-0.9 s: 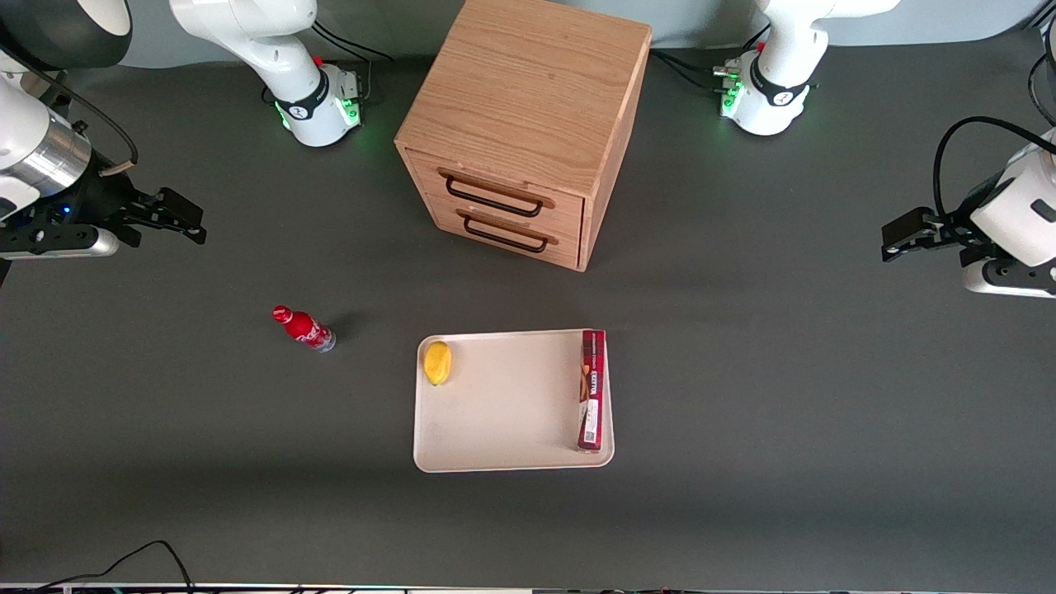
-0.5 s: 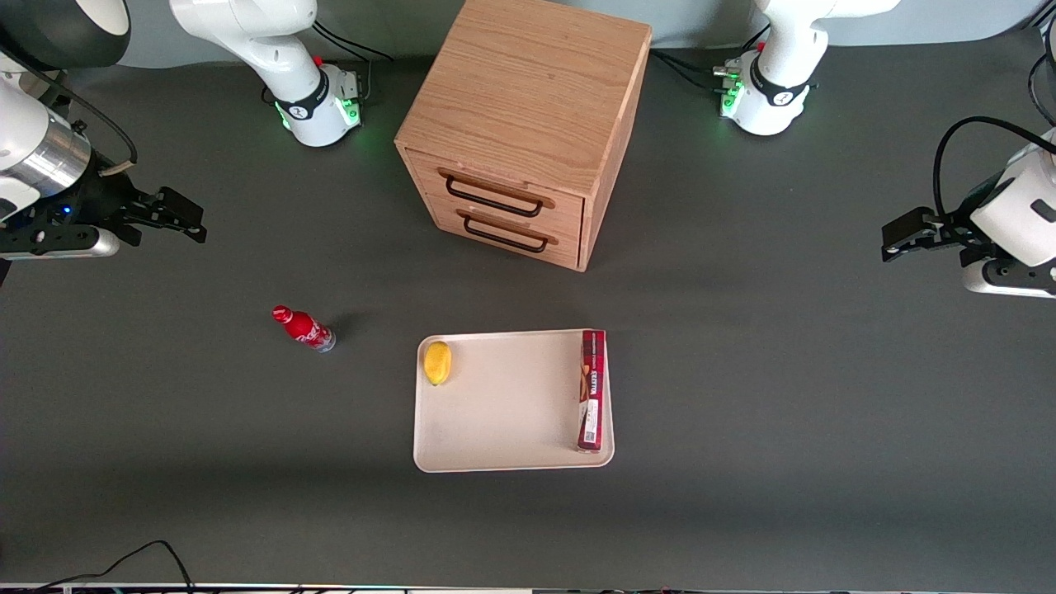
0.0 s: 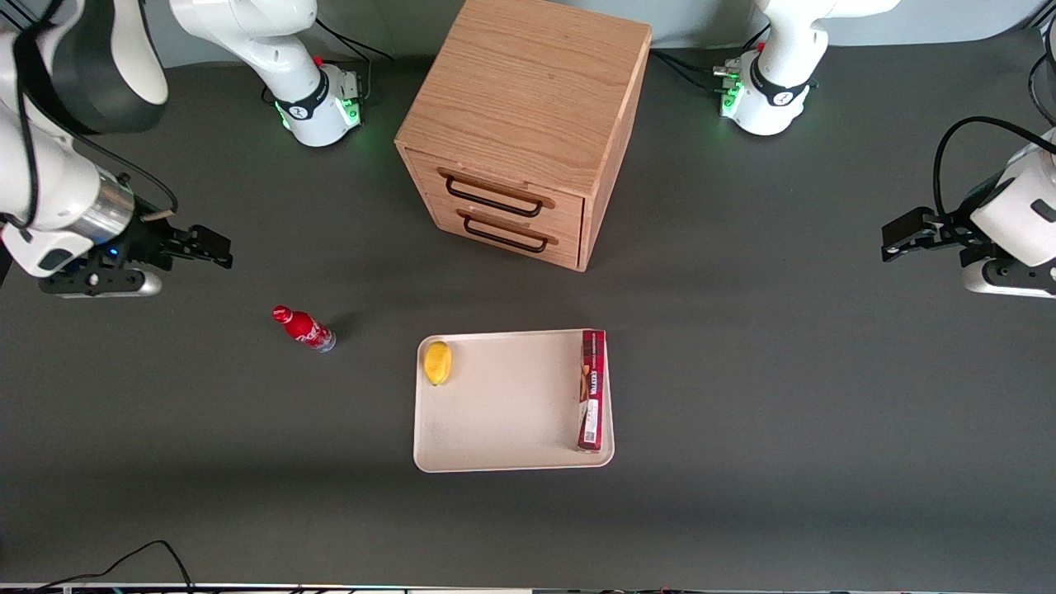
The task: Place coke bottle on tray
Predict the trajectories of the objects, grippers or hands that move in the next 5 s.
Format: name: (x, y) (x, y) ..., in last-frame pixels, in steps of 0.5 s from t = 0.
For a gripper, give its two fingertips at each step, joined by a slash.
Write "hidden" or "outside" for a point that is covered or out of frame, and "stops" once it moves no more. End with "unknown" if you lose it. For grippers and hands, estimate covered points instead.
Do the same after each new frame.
red coke bottle: (305, 328) (305, 328) (305, 328) (305, 328) (296, 316) (245, 278) (229, 276) (340, 337) (416, 414) (436, 432) (436, 432)
gripper: (173, 265)/(229, 263) (225, 295)/(275, 293) (252, 309)/(298, 306) (271, 315)/(293, 314) (271, 304)/(287, 303) (190, 245)/(209, 244) (181, 261)/(201, 263) (304, 324)/(323, 328) (389, 398)/(406, 404) (416, 416)/(432, 421) (403, 416)/(435, 427)

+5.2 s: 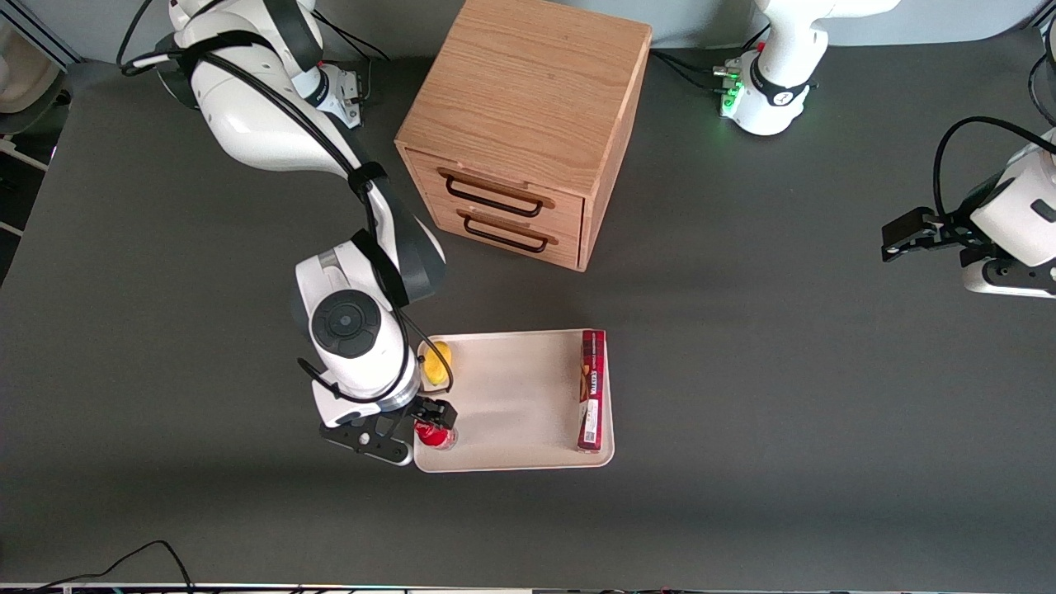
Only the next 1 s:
gripper: (392, 410)/(439, 426) (313, 352)/(369, 367) (182, 261)/(244, 265)

